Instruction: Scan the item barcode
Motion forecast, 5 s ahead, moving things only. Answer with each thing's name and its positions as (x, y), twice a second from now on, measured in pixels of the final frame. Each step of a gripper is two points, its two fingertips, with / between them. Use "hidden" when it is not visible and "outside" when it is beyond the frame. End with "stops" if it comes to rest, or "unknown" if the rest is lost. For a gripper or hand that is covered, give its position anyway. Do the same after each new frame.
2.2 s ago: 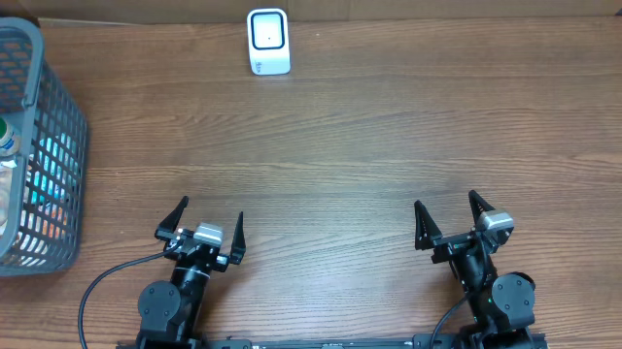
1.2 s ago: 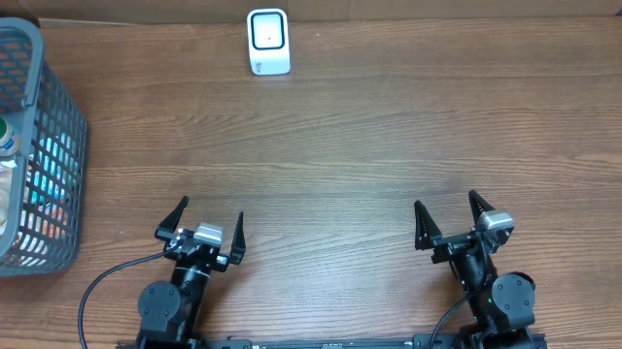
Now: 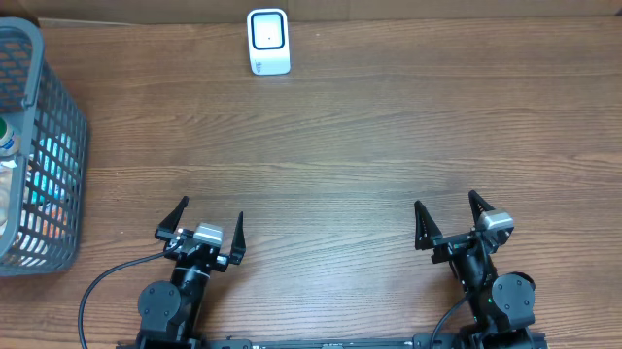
robot's left gripper: (187, 199)/(239, 214) (187, 199)/(239, 214) (187, 199)/(239, 214) (187, 199)/(239, 214) (185, 201)/(238, 216) (182, 177)/(240, 199) (199, 139)/(254, 164) (221, 135)/(270, 155) (215, 128)/(265, 141) (118, 93)/(179, 87) outside

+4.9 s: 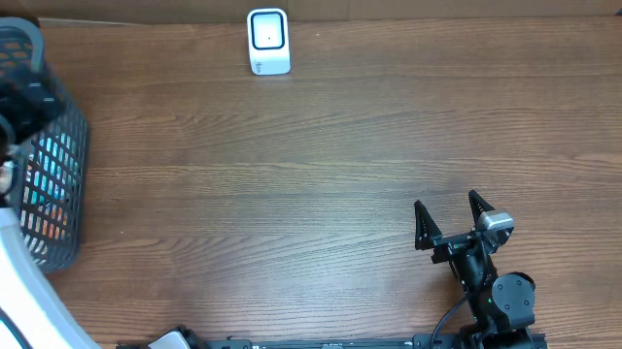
small teal tissue pack: (44, 191) (44, 191) (44, 191) (44, 191) (37, 186) (5, 162) (57, 113) (177, 121) (249, 164) (269, 177) (272, 176)
small orange tissue pack: (52, 220) (52, 220) (52, 220) (52, 221) (52, 224) hidden (53, 233) hidden (53, 233) (53, 233) hidden
robot's left gripper: outside/(31, 79) outside outside/(2, 140) (17, 199)/(38, 165) (33, 189)/(35, 185) outside outside (175, 108)/(181, 106) (253, 150)/(258, 150) (237, 149)/(274, 151) (172, 83)/(219, 75)

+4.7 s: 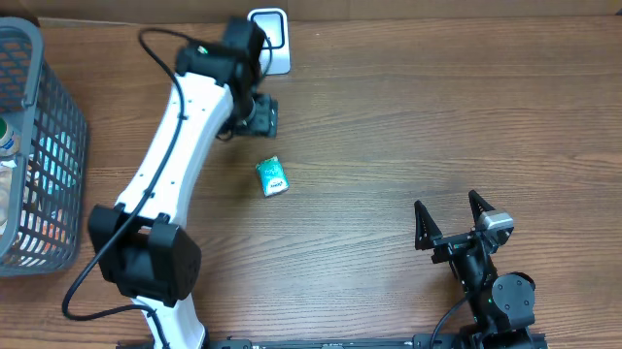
small orange tissue pack: (53, 233) hidden (53, 233) (53, 233) (53, 233) (53, 232) (50, 224) (36, 199) (49, 202) stops
robot's left gripper: (228, 123)/(266, 123) (63, 98)/(114, 73) outside outside (20, 244)/(41, 209) (32, 246)/(51, 216) (42, 227)/(42, 226) outside outside outside/(4, 150) (4, 210)/(26, 176)

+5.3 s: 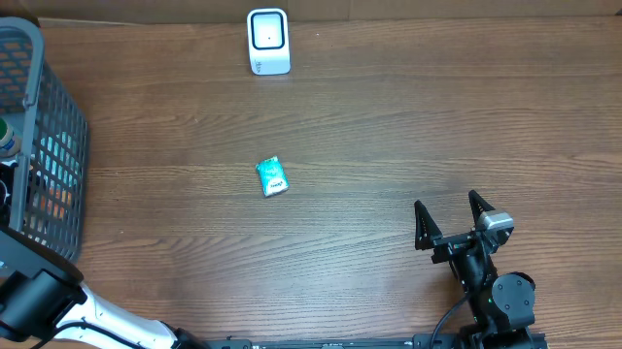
small orange tissue pack: (53, 203) (54, 204) (55, 207) (21, 151) (82, 114) (193, 147) (244, 175) (256, 182) (259, 186) (244, 182) (234, 179)
robot's left gripper: (13, 215)/(34, 182) (25, 212)/(43, 185) (47, 202)/(48, 201) outside (86, 102)/(87, 101) (203, 138)/(204, 138) (237, 176)/(239, 175) (251, 178)/(259, 177) (254, 176)/(270, 174) (232, 159)/(263, 153) (173, 76)/(209, 69)

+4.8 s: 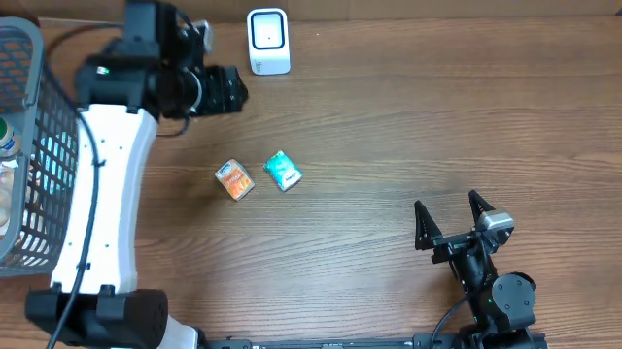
beige and brown snack pouch: (14, 210) (14, 210) (14, 210) (14, 210) (14, 210) (14, 210) (13, 210) (12, 210) hidden (197, 81) (243, 104)
robot's left gripper: (210, 97)/(246, 91) (3, 100)/(44, 69) outside outside outside/(25, 193) outside/(26, 193) outside/(6, 206) outside outside (117, 67)/(125, 65) (309, 110)/(316, 111)

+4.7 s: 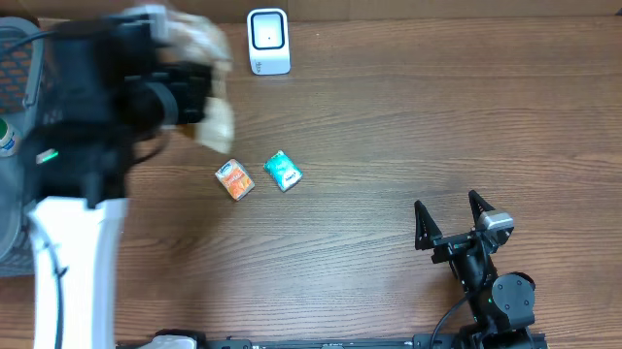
beige and brown snack pouch: (197, 81) (274, 118) (350, 155) (361, 163) (354, 164) stops
robot's left gripper: (220, 80)/(228, 79) (329, 137)/(335, 136) (361, 147)/(367, 145) (371, 153)/(376, 152) (348, 152)/(394, 148) (165, 44)/(225, 24) outside outside/(1, 129) (14, 170)/(37, 150) (43, 152)/(49, 148) (42, 152)/(42, 152)

